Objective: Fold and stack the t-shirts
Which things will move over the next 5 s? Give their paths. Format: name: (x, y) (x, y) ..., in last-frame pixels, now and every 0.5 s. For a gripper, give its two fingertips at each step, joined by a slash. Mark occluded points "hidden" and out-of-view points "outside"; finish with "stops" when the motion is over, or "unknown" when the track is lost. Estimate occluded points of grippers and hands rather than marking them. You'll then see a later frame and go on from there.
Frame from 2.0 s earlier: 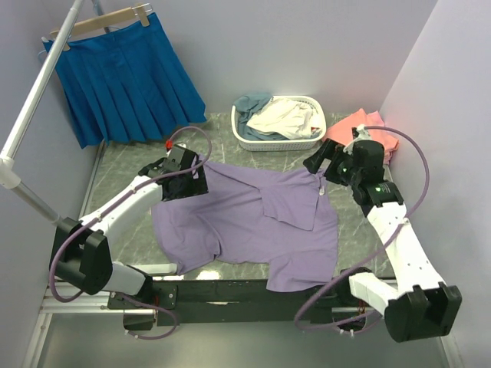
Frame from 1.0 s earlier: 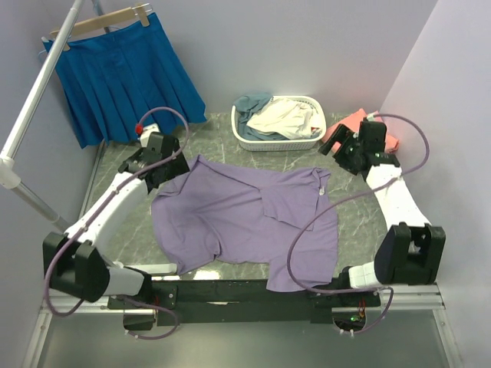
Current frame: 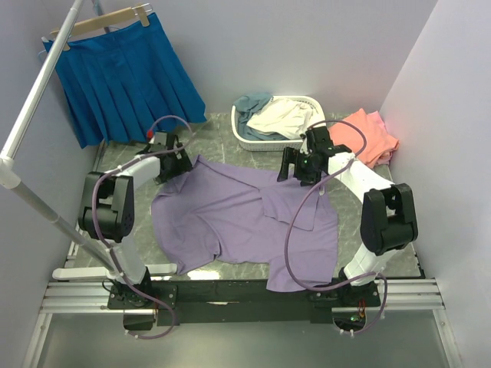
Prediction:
robot's left gripper: (168, 179)/(189, 169) (172, 170)/(190, 160) (184, 168)/(184, 168) (172, 152)/(172, 152) (168, 194)/(168, 194) (162, 200)/(162, 200) stops
robot's right gripper: (278, 180)/(300, 184) (279, 182)/(300, 185) (281, 183)/(302, 186) (284, 200)/(304, 205) (296, 198)/(314, 205) (304, 197)/(320, 205) (302, 200)/(314, 206) (306, 199)/(316, 204) (311, 200)/(311, 200) (318, 195)/(318, 195) (315, 198)/(315, 198)

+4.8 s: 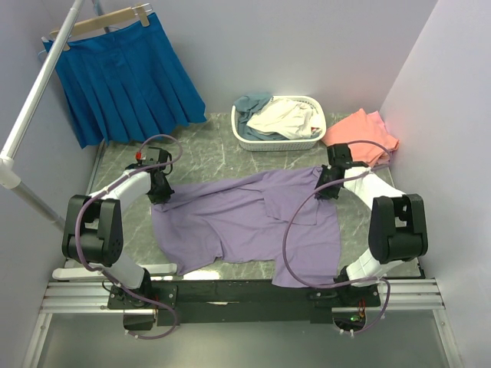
purple t-shirt: (252, 222) (252, 222) (252, 222) (252, 222) (252, 222) (252, 221) (252, 221) (252, 221) (252, 221) (250, 216) (248, 212)
robot's left gripper: (166, 201)/(166, 201) (166, 202)/(166, 201) (166, 202)/(167, 201) (167, 202)/(167, 201) (167, 202)/(168, 202) (166, 200)/(167, 200) (160, 204)/(170, 200) (159, 184)/(178, 175) (176, 202)/(193, 194) (171, 191)/(190, 183) (172, 180)/(192, 173)
robot's right gripper: (316, 197)/(317, 197) (315, 198)/(315, 198) (318, 197)/(318, 197) (316, 196)/(321, 199) (317, 201)/(317, 201) (332, 180)/(332, 180) (334, 188)/(335, 188) (327, 175)/(335, 179) (311, 180)/(317, 183) (313, 168)/(319, 171) (317, 162)/(324, 166)

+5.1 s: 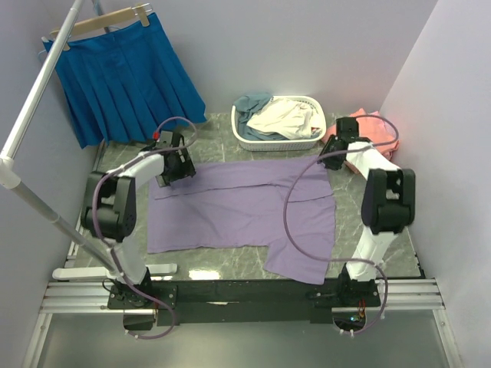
robot's left gripper: (172, 183)/(192, 175) (188, 181)/(209, 174) (190, 192)/(210, 185) (188, 191)/(209, 185) (187, 190)/(208, 185) (186, 192)/(207, 187) stops
robot's right gripper: (318, 161)/(325, 166) (297, 177)/(304, 180) (290, 200)/(297, 202) (308, 165)/(315, 168) (308, 178)/(315, 181) (314, 166)/(321, 169) (320, 166)/(328, 169) (299, 164)/(322, 169) (292, 176)/(314, 182) (293, 163)/(314, 170) (302, 160)/(324, 166)

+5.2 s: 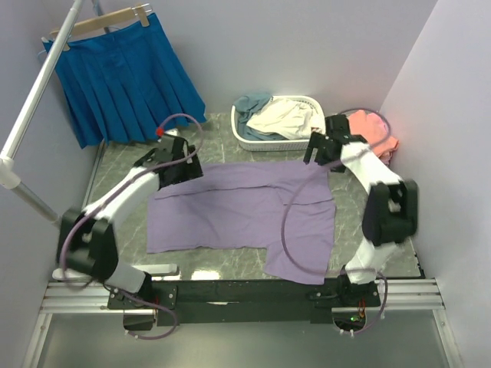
purple t-shirt: (248, 212) (248, 212) (248, 212) (248, 212) (248, 212) (248, 212) (248, 212) (248, 212) (247, 210) (246, 207) (244, 201)
robot's left gripper: (176, 181)/(200, 173) (170, 223)/(192, 210) (172, 235)/(194, 221) (182, 250)/(205, 239) (182, 252)/(199, 244) (187, 248)/(189, 247) (186, 246)/(190, 244) (179, 247)/(197, 239) (184, 243)/(184, 243) (187, 235)/(188, 234) (178, 226)/(183, 224)
robot's right gripper: (307, 162)/(331, 168) (287, 219)/(311, 227) (286, 247)/(309, 255) (274, 264)/(300, 265) (276, 272)/(296, 270) (277, 272)/(277, 271) (287, 265)/(287, 265) (288, 262)/(288, 262) (290, 260)/(290, 260) (298, 246)/(298, 246) (301, 220)/(301, 220)

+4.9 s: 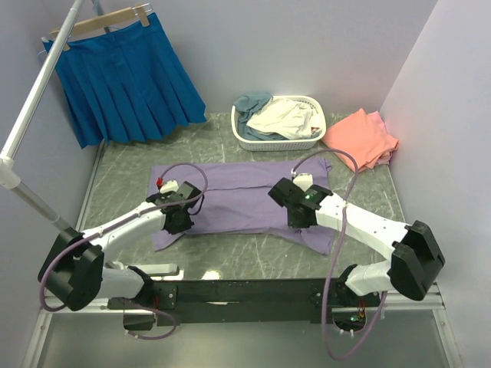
robot's left gripper: (180, 228)/(183, 227) (177, 211)/(186, 208) (177, 230)/(195, 223) (172, 245)/(187, 238) (180, 238)/(180, 237) (181, 217)/(181, 217) (163, 211)/(167, 209) (152, 205)/(172, 197) (163, 222)/(184, 213) (168, 227)/(181, 222) (169, 226)/(171, 225)
robot's right gripper: (300, 223)/(300, 223) (299, 205)/(299, 205) (298, 200)/(298, 200) (295, 200)/(295, 200) (297, 202)/(297, 202) (299, 200)/(299, 200) (297, 195)/(297, 195) (290, 189)/(307, 187) (286, 185)/(308, 183) (286, 193)/(307, 191) (285, 196)/(307, 194)

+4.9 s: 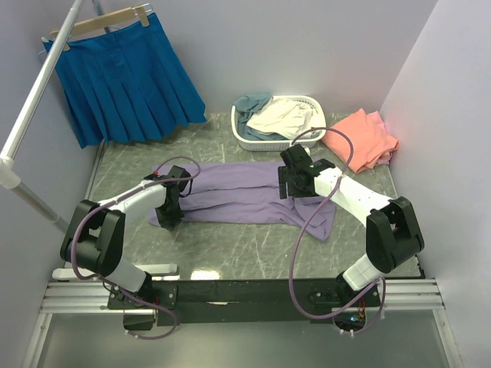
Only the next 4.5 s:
robot's left gripper: (169, 227)/(173, 226) (169, 216)/(169, 216) (154, 206)/(154, 206) (149, 197)/(149, 197) (133, 196)/(155, 197) (174, 187)/(199, 185) (180, 198)/(205, 196) stops
robot's right gripper: (286, 196)/(307, 194) (285, 197)/(306, 196) (285, 198)/(306, 196) (285, 201)/(306, 198) (292, 197)/(315, 195) (296, 209)/(316, 212) (289, 211)/(309, 212) (299, 206)/(303, 206) (295, 205)/(305, 206) (290, 209)/(298, 209)

